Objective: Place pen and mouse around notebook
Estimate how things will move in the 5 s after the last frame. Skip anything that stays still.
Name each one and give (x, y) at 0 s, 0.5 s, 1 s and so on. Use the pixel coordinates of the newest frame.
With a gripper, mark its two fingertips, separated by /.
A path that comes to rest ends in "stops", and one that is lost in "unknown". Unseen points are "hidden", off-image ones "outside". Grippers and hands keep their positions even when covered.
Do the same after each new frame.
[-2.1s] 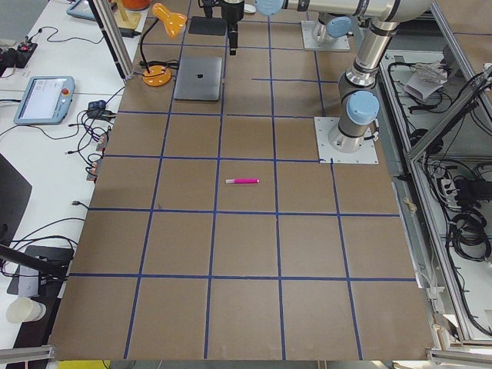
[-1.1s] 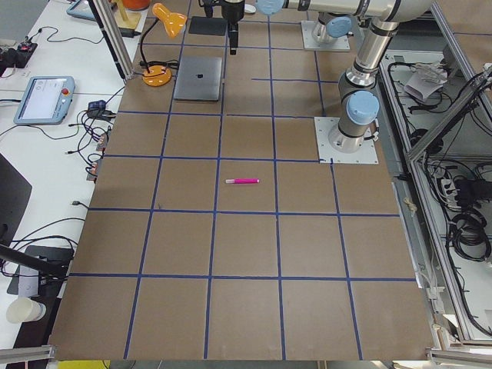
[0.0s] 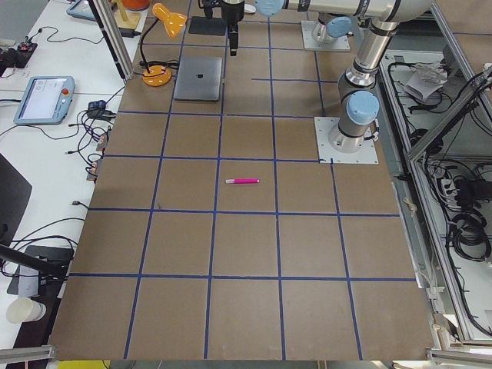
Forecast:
pink pen: (242, 181) (242, 181) (242, 181) (242, 181) (242, 181) (242, 181) (242, 181) (242, 181) (242, 181) (240, 177) (233, 156)
white computer mouse: (246, 8) (246, 8) (246, 8) (246, 8) (246, 8) (246, 8) (246, 8) (244, 7) (241, 6) (236, 6) (225, 13)
right gripper: (233, 55)/(233, 48) (235, 62)/(235, 55) (238, 69)/(238, 62) (244, 106)/(244, 98) (249, 147)/(249, 137) (250, 168)/(250, 158) (251, 189)/(251, 179) (251, 189)/(251, 180) (251, 187)/(251, 180) (249, 181)/(249, 176) (240, 160)/(240, 155)
left gripper: outside outside outside outside (243, 7)/(243, 1) (245, 9)/(245, 3) (246, 11)/(246, 5) (244, 10)/(244, 4) (242, 9)/(242, 3) (237, 10)/(237, 4) (226, 17)/(226, 11)

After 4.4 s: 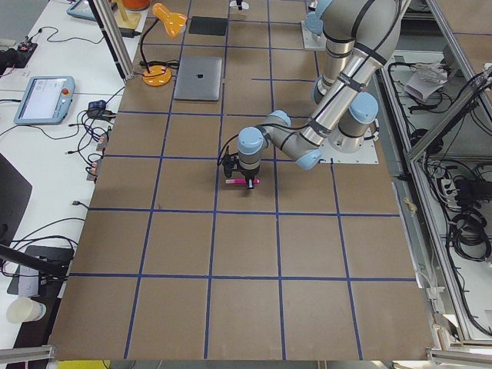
pink pen: (242, 181) (234, 161) (227, 141) (219, 121) (229, 106) (240, 92) (244, 81) stops
white computer mouse: (239, 5) (228, 12) (217, 18) (206, 25) stops
right gripper: (251, 186)/(251, 181) (242, 165)/(242, 160) (234, 145)/(234, 140) (225, 124)/(225, 119) (234, 107)/(232, 104) (243, 90)/(240, 88) (246, 77)/(242, 77) (246, 73)/(241, 73) (247, 74)/(242, 73) (248, 75)/(242, 74) (250, 74)/(238, 72)
left gripper: (240, 8)/(240, 2) (229, 15)/(229, 9) (218, 22)/(217, 16) (207, 29)/(206, 22) (212, 20)/(211, 14) (217, 11)/(216, 5) outside outside outside outside outside

